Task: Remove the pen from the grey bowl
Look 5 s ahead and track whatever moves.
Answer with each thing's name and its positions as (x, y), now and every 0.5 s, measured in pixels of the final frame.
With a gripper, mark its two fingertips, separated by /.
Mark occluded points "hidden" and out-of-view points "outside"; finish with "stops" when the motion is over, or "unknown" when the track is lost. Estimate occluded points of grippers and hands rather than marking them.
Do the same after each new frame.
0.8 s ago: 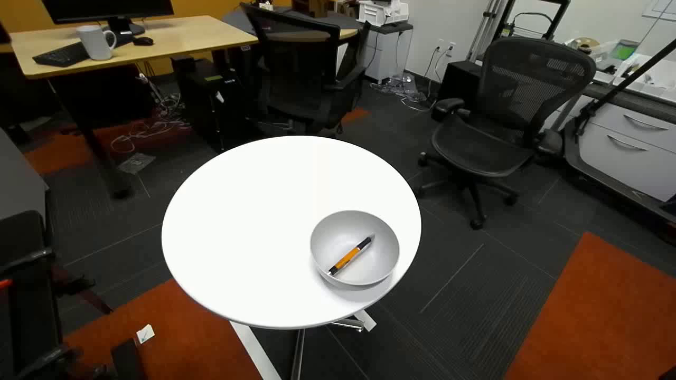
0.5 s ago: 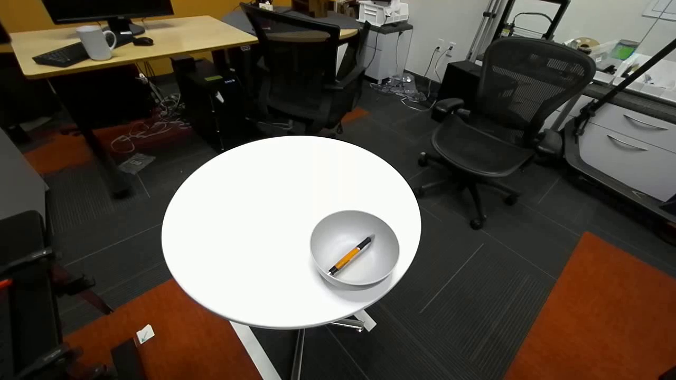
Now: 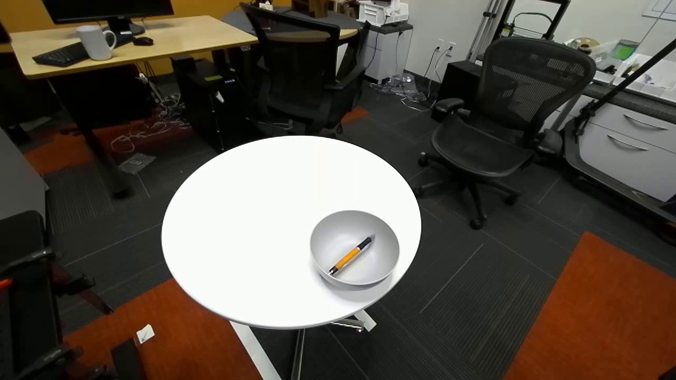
gripper: (2, 38)/outside (76, 71)/(52, 28) (181, 125)/(154, 87) (248, 161)/(219, 128) (275, 189)/(246, 154) (279, 187)/(250, 153) (318, 201)/(288, 171) (341, 217)/(311, 188) (357, 230)/(325, 202) (360, 243)/(330, 215) (365, 252)/(335, 224)

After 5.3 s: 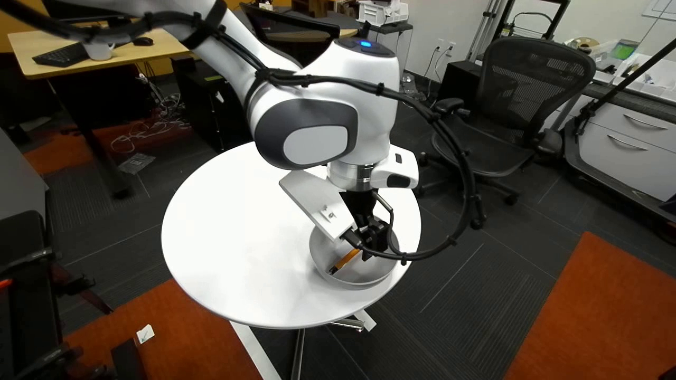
orange and black pen: (351, 255) (351, 255) (351, 255) (352, 258) (356, 242) (346, 218) (312, 198) (272, 201) (249, 210) (242, 218) (249, 224)
gripper: (367, 256)/(337, 228) (369, 262)/(340, 234) (365, 264)/(347, 246) (359, 261)/(355, 256) (365, 246)/(361, 241) (358, 220)/(354, 216) (325, 197)/(321, 194) (280, 201)/(276, 198) (253, 211)/(249, 208) (250, 225)/(247, 221) (266, 230)/(260, 223)

